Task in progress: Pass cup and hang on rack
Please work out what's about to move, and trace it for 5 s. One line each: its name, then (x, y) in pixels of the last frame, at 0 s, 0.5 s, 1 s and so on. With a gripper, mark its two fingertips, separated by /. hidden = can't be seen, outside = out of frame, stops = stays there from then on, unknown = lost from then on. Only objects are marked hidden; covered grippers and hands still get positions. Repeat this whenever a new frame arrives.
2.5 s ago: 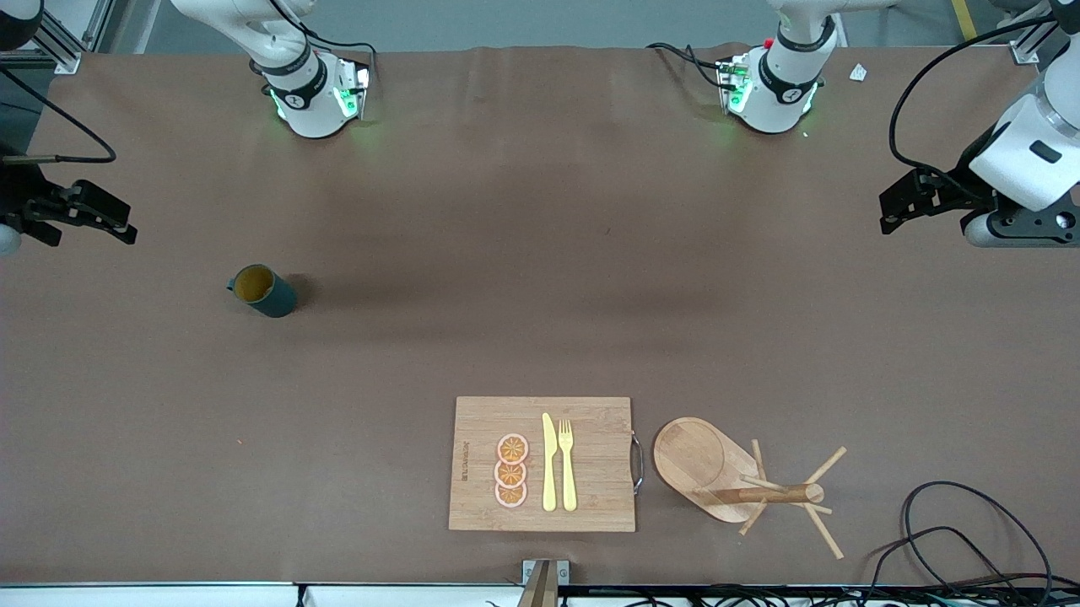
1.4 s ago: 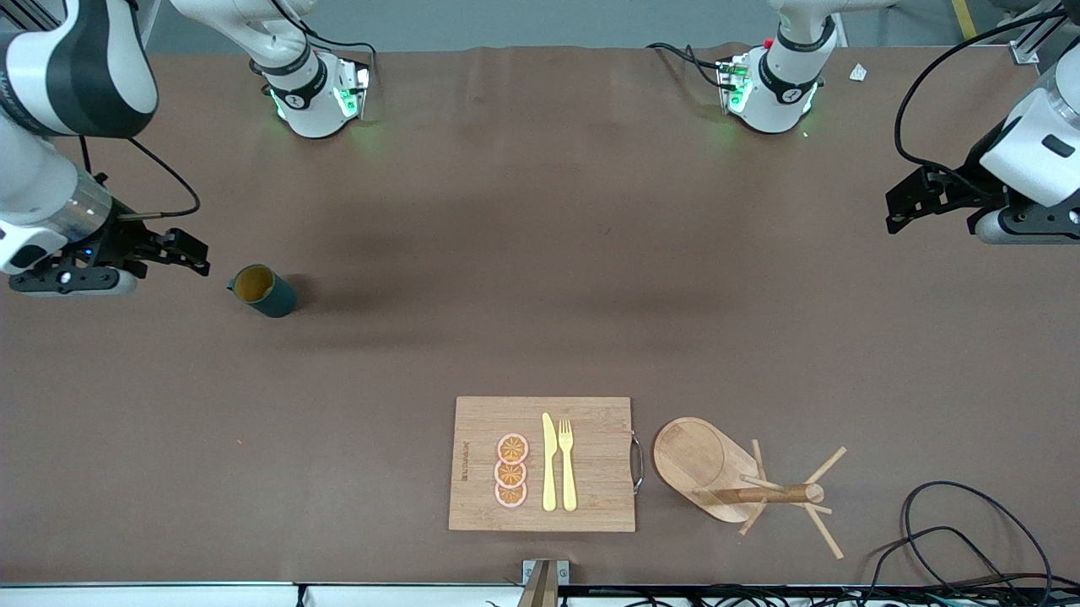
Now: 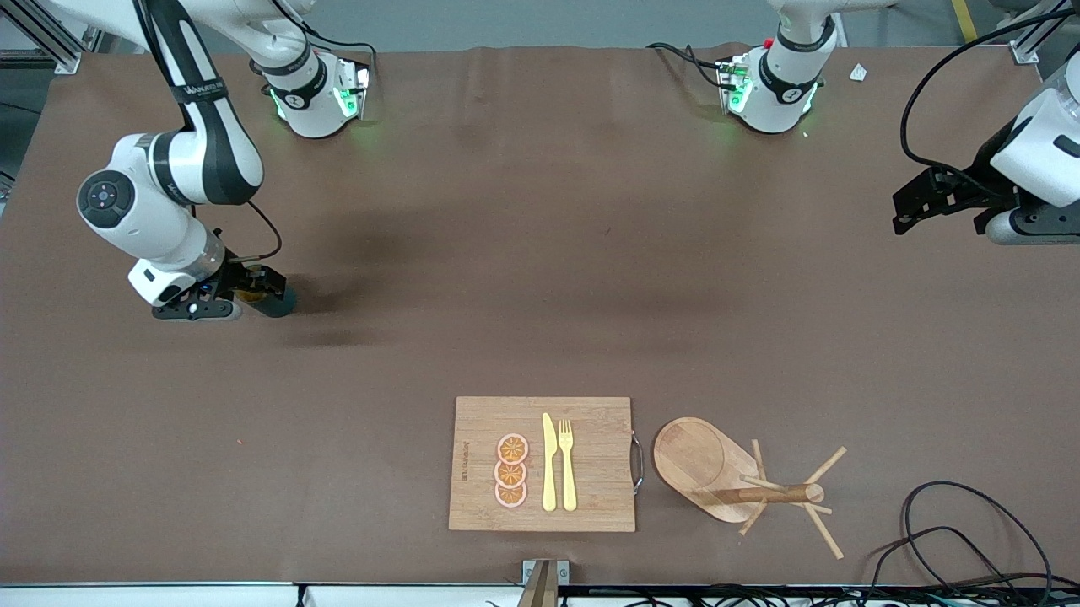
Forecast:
dark teal cup: (263, 290) (263, 290) (263, 290) (264, 290) (266, 290) (268, 290) (310, 276) (365, 258) hidden hidden hidden
robot's left gripper: (902, 226)/(977, 226) (903, 226)/(977, 226) (902, 226)/(977, 226) (901, 226)/(976, 226) (902, 226)/(976, 226) (902, 226)/(977, 226) (901, 226)/(976, 226) (897, 227)/(972, 227) (896, 227)/(971, 227) (886, 233)/(959, 234) (882, 239)/(955, 240)
robot's right gripper: (231, 297)/(278, 296) (244, 287)/(288, 285) (254, 283)/(298, 280) (263, 290)/(301, 287) (278, 292)/(291, 291) (284, 289)/(286, 289) (278, 282)/(280, 282) (392, 259)/(394, 260) (501, 255)/(503, 257) (554, 263)/(555, 265) (579, 249)/(580, 250)

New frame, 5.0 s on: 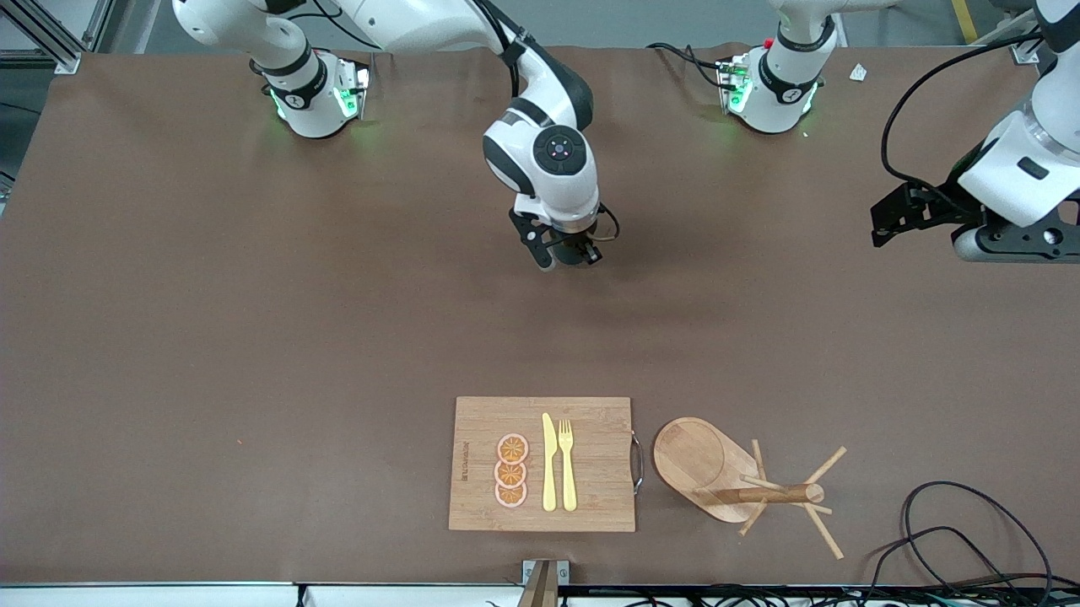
robot's left gripper: (880, 239)/(954, 241) (835, 259)/(906, 264) (819, 261)/(890, 265) (794, 254)/(864, 258) (752, 245)/(821, 247) (693, 230)/(759, 224) (610, 208)/(667, 192) (548, 202)/(591, 176) (534, 210)/(571, 184) (536, 229)/(571, 209) (543, 239)/(572, 224)
robot's right gripper: (580, 249)/(581, 250) (586, 266)/(587, 268) (583, 276)/(584, 278) (570, 269)/(583, 289) (536, 251)/(566, 288) (401, 256)/(451, 282) (230, 260)/(294, 274) (98, 249)/(167, 253) (43, 250)/(113, 252) (4, 250)/(79, 253) (4, 251)/(79, 254)

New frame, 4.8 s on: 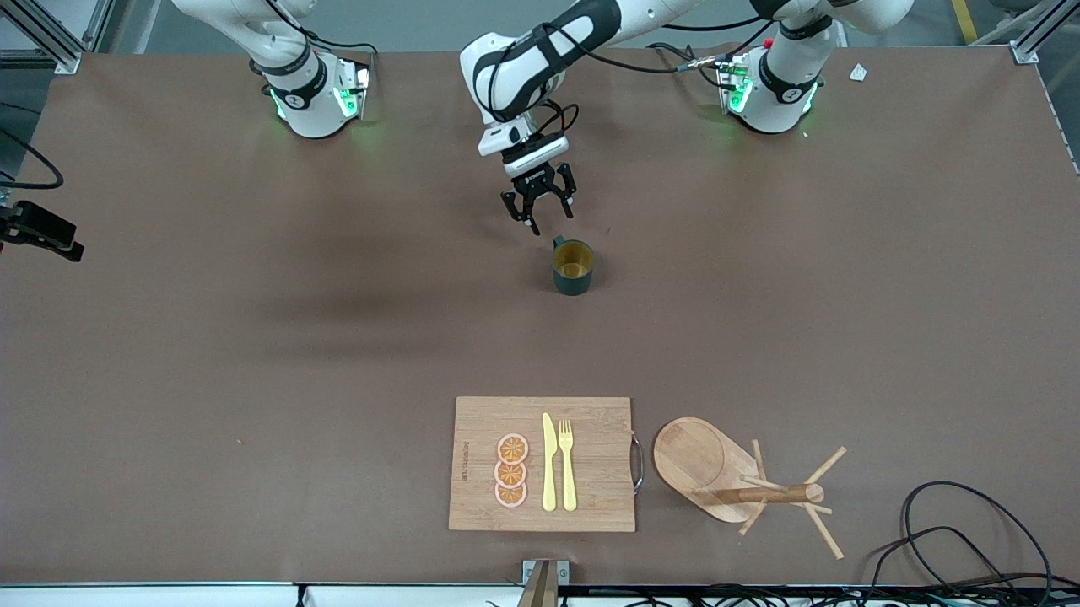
dark teal cup: (572, 266) (572, 266) (575, 268) (562, 276) (553, 292) (598, 339) (643, 386) (672, 425) (690, 453) (705, 469) (706, 473)
robot's left gripper: (539, 232)/(570, 215) (547, 244)/(574, 230) (556, 253)/(575, 242) (554, 257)/(562, 252) (527, 270)/(535, 264) (543, 306)/(549, 297) (633, 365)/(635, 352) (691, 415)/(689, 401) (715, 447)/(711, 433) (733, 460)/(729, 447) (729, 464)/(726, 452)
robot's right gripper: (2, 251)/(77, 254) (15, 252)/(88, 255) (29, 250)/(100, 251) stops

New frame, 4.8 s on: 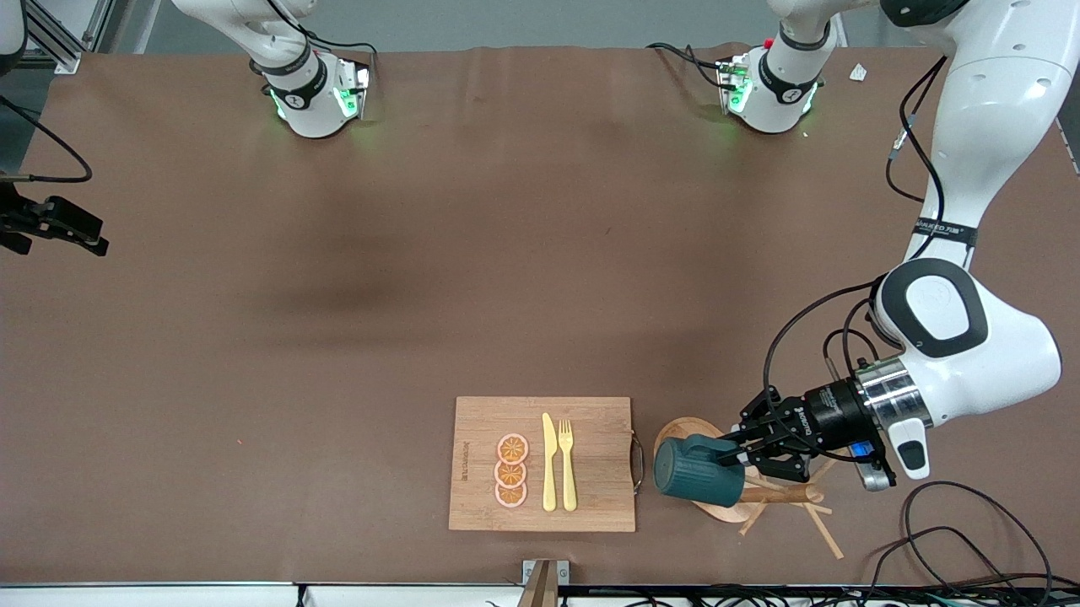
dark teal cup: (700, 470) (716, 477) (729, 481) (737, 483) stops
robot's left gripper: (724, 461)/(721, 448) (738, 468)/(734, 455) (753, 473)/(749, 460) (762, 476)/(758, 463) (766, 477)/(761, 464) (771, 478)/(767, 465) (774, 484)/(764, 459) (791, 495)/(769, 438) (769, 430)/(778, 384) (806, 351)/(846, 320) (854, 302)/(913, 282)

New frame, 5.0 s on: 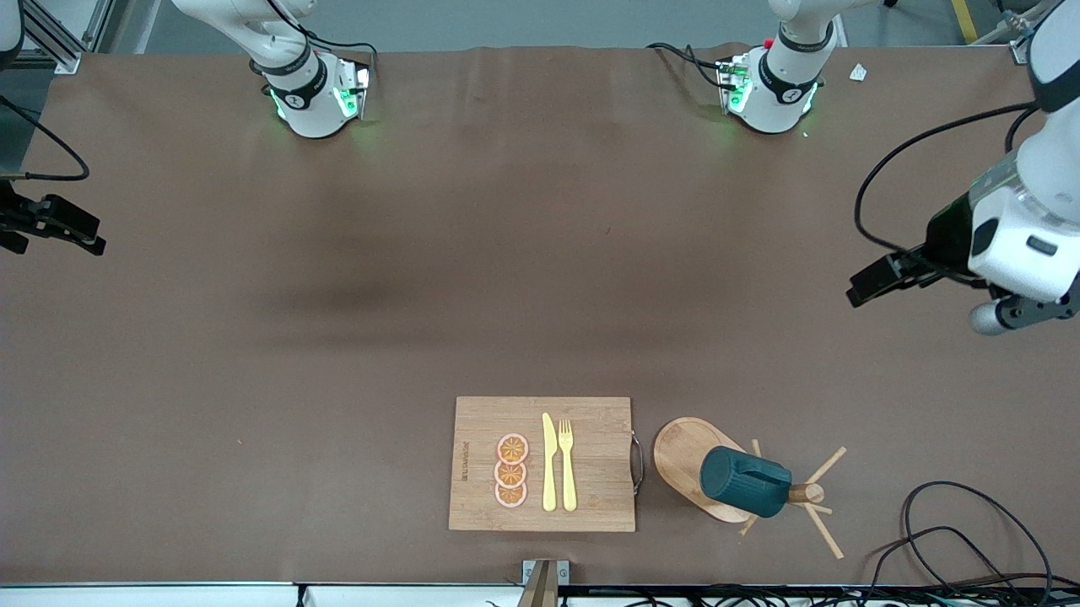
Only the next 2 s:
robot's left gripper: (857, 298)/(918, 280) (937, 232)/(1018, 228) (924, 178)/(1000, 178) (923, 168)/(998, 168) (921, 170)/(996, 170)

